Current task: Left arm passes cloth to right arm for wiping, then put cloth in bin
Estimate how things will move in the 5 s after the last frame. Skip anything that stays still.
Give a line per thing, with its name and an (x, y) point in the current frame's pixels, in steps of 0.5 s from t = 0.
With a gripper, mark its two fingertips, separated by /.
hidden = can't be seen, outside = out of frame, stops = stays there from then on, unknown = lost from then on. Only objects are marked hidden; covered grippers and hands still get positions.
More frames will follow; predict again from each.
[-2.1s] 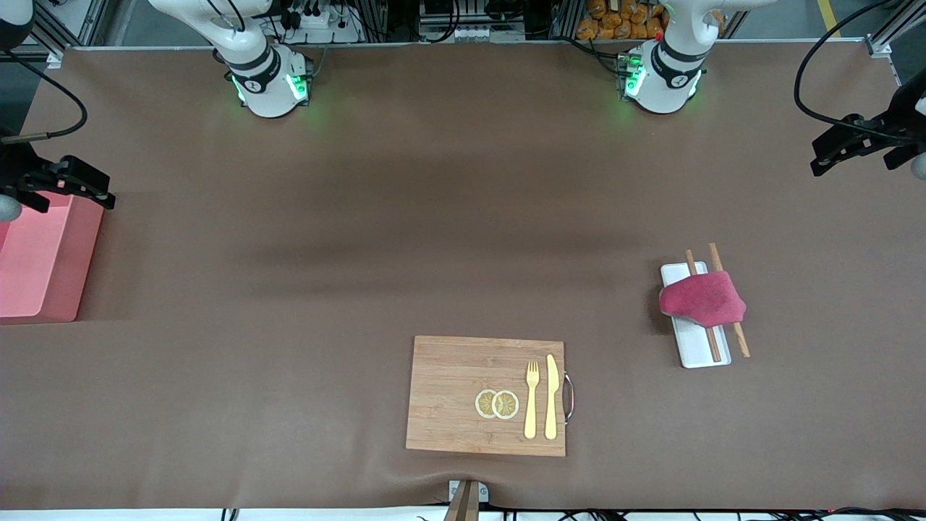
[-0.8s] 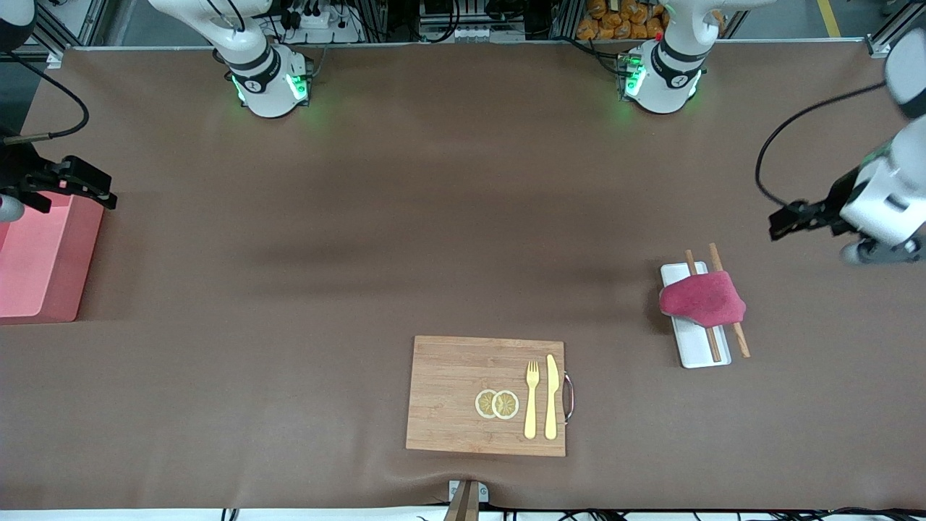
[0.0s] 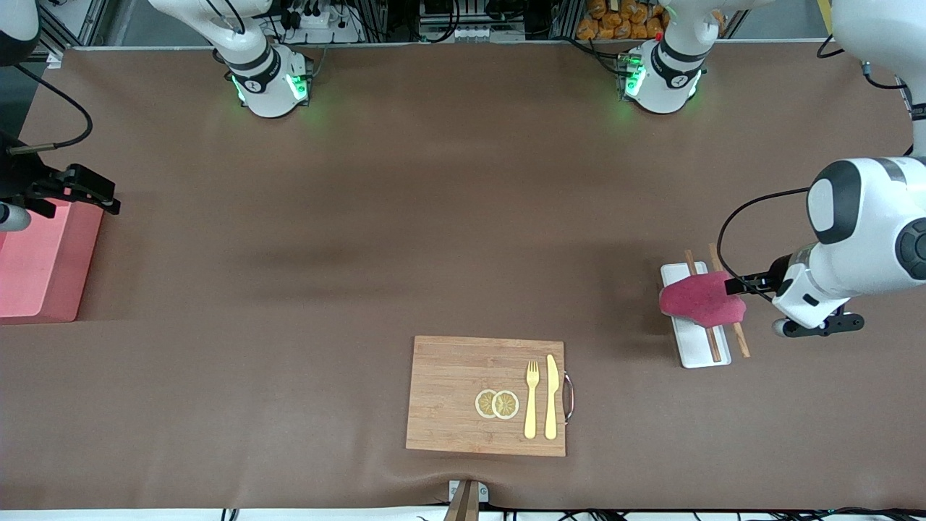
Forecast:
pink cloth: (702, 298) (702, 298) (702, 298) (702, 298) (703, 298) (704, 300) (678, 293) (585, 276) (496, 262) (416, 252) (363, 257)
robot's left gripper: (730, 290)/(770, 285) (719, 298)/(752, 293) (720, 298)/(745, 295) (720, 298)/(738, 295) (727, 298)/(733, 297) (727, 301)/(729, 301) (691, 291)/(694, 291) (596, 267)/(598, 266) (502, 254)/(504, 253) (424, 243)/(426, 241) (371, 247)/(372, 245)
robot's right gripper: (57, 212)/(116, 209) (57, 212)/(116, 209) (57, 212)/(116, 209) (56, 212)/(116, 209) (55, 212)/(114, 209) (49, 211)/(108, 209) (53, 211)/(111, 210) (112, 188)/(158, 200) (184, 172)/(218, 198) (236, 202)/(262, 236) (300, 232)/(319, 270)

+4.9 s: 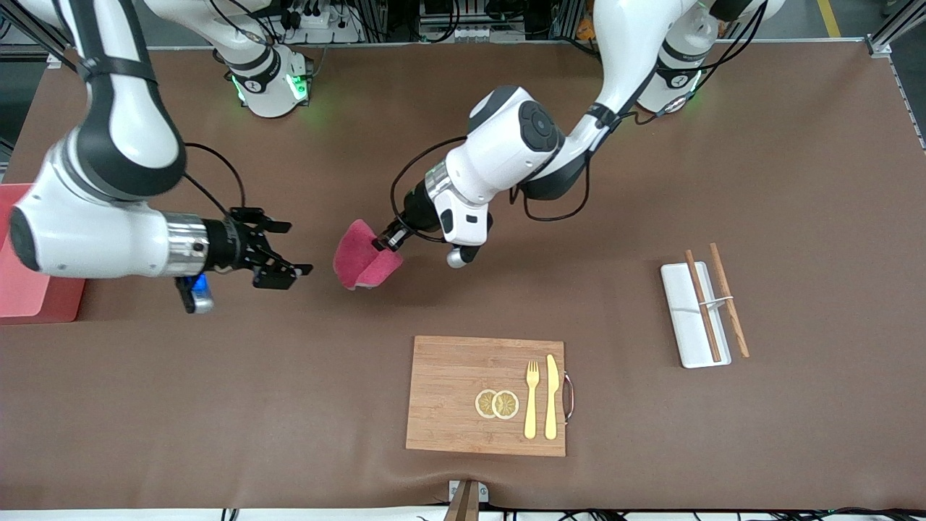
pink cloth: (365, 256) (357, 259) (359, 262) (362, 266) (352, 279) (343, 294) (287, 302) (222, 308) (219, 315) (215, 321) (235, 320)
robot's left gripper: (376, 246)/(378, 244) (365, 250)/(366, 248) (365, 251)/(366, 249) (366, 254)/(368, 252) (379, 268)/(396, 241) (483, 259)/(508, 222) (585, 251)/(619, 217) (688, 248)/(728, 223) (728, 238)/(777, 217) (773, 215)/(830, 204) (781, 211)/(838, 201)
robot's right gripper: (290, 229)/(310, 267) (331, 245)/(347, 284) (355, 254)/(362, 270) (355, 261)/(355, 262) (343, 266)/(344, 267) (337, 289)/(338, 290) (255, 308)/(256, 308) (165, 318)/(166, 318) (64, 331)/(65, 331) (144, 346)/(145, 345) (255, 333)/(256, 333)

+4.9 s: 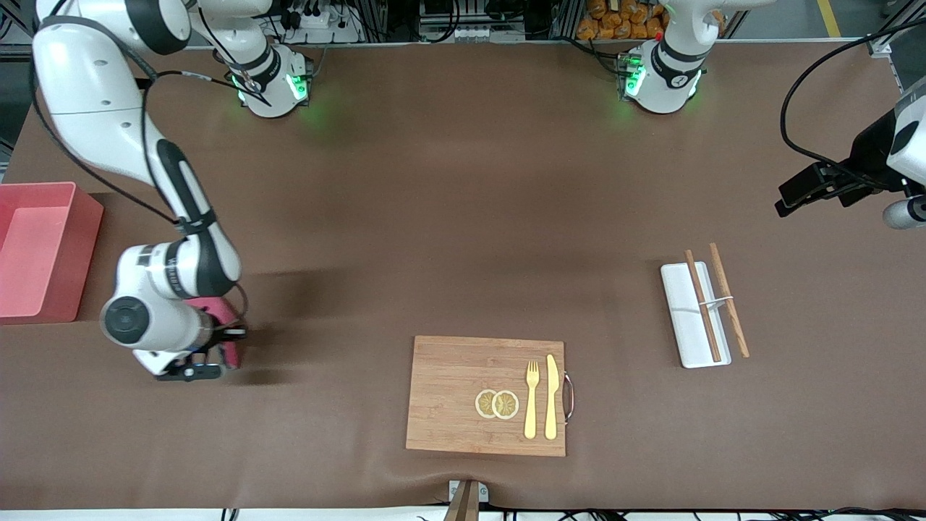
pink cloth: (213, 326) (299, 305) (302, 310) (229, 318) (104, 293) (25, 261) (4, 252) (15, 275) (25, 295) (25, 295) hidden
robot's right gripper: (232, 336)/(233, 336) (335, 316)/(336, 317) (310, 319)/(311, 320) (197, 324)/(198, 323) (70, 301)/(71, 300) outside outside outside outside outside (12, 312)/(61, 285)

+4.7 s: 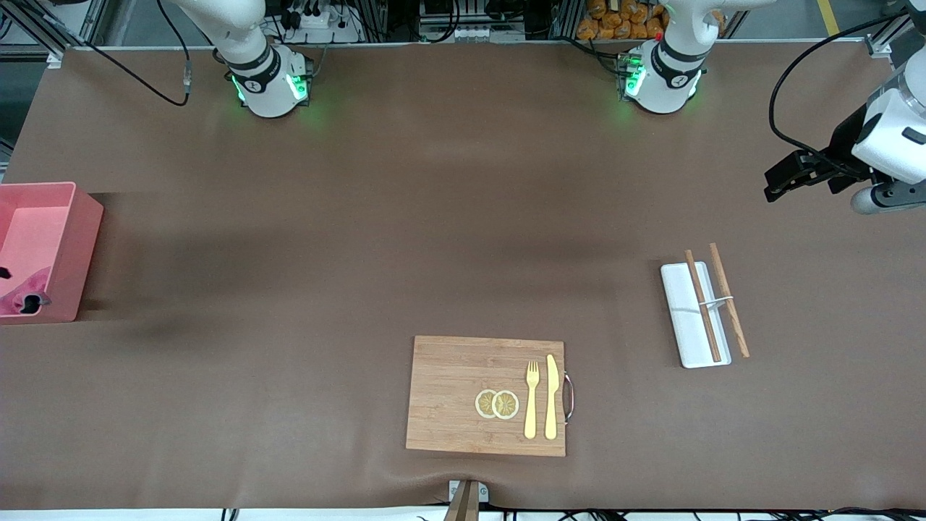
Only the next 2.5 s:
robot's right gripper: outside/(7, 275) (44, 311)/(93, 288) (140, 288)/(191, 283) (115, 264)/(170, 268) (47, 220)/(106, 221) (53, 220)/(112, 219)

